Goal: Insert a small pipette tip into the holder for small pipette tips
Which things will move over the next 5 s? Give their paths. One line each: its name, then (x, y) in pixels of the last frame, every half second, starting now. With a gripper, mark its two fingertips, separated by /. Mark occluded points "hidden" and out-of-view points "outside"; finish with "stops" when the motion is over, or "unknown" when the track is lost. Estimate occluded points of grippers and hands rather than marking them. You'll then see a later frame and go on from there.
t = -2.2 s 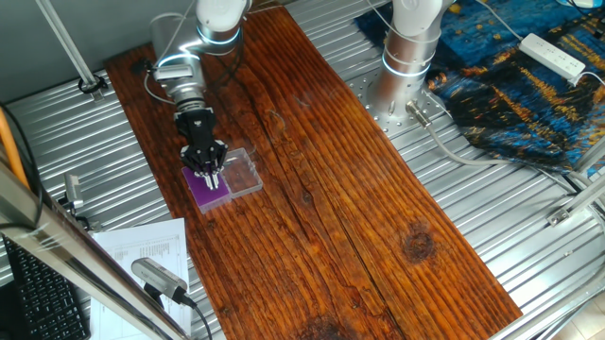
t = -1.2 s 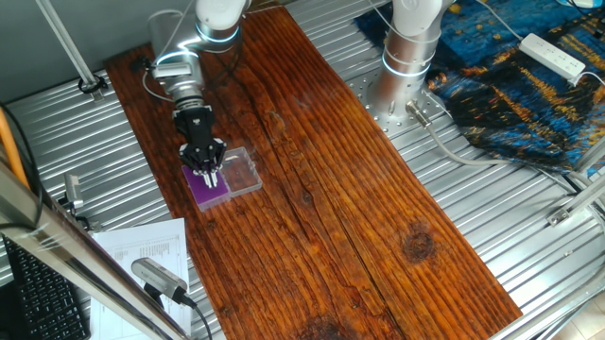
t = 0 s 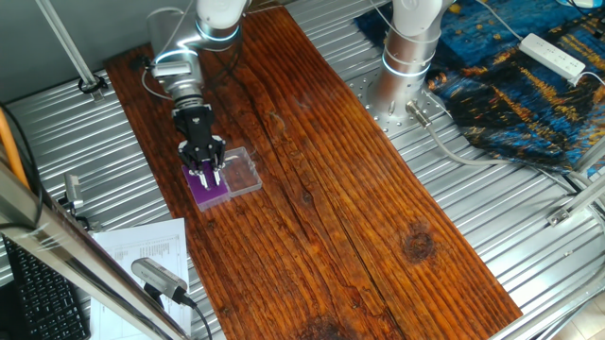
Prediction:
gripper: (217, 188)/(209, 190) (216, 186)/(208, 188) (218, 181)/(203, 185) (215, 179)/(208, 180) (209, 181)/(209, 181) (206, 185)/(206, 185) (204, 186)/(204, 186) (206, 187)/(206, 187) (207, 188)/(207, 188) stops

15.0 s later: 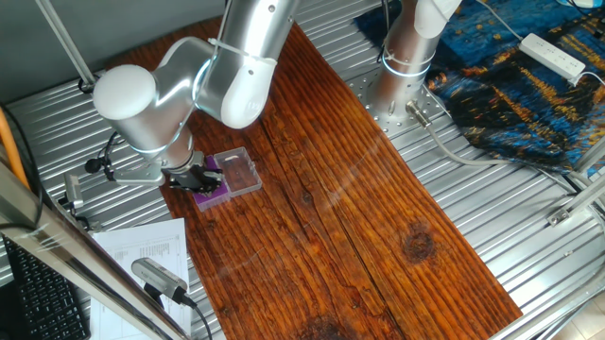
gripper: (208, 194)/(208, 194) (207, 193)/(207, 193) (207, 192)/(207, 192) (203, 191)/(203, 191) (203, 192)/(203, 192) (205, 198)/(205, 198) (207, 198)/(207, 198) (209, 194)/(209, 194) (209, 193)/(209, 193) (207, 187)/(207, 187) (205, 174)/(205, 174)

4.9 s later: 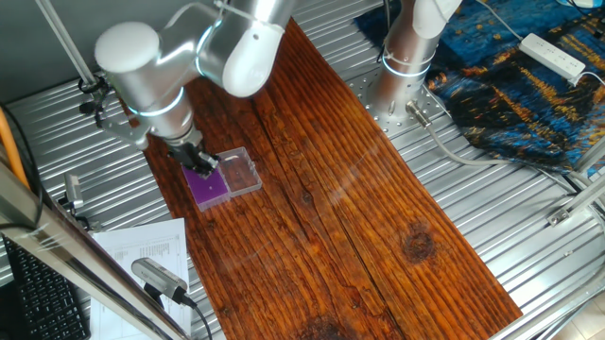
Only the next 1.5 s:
gripper: (205, 174)/(205, 174) (218, 160)/(218, 160) (226, 153)/(226, 153) (233, 150)/(233, 150)

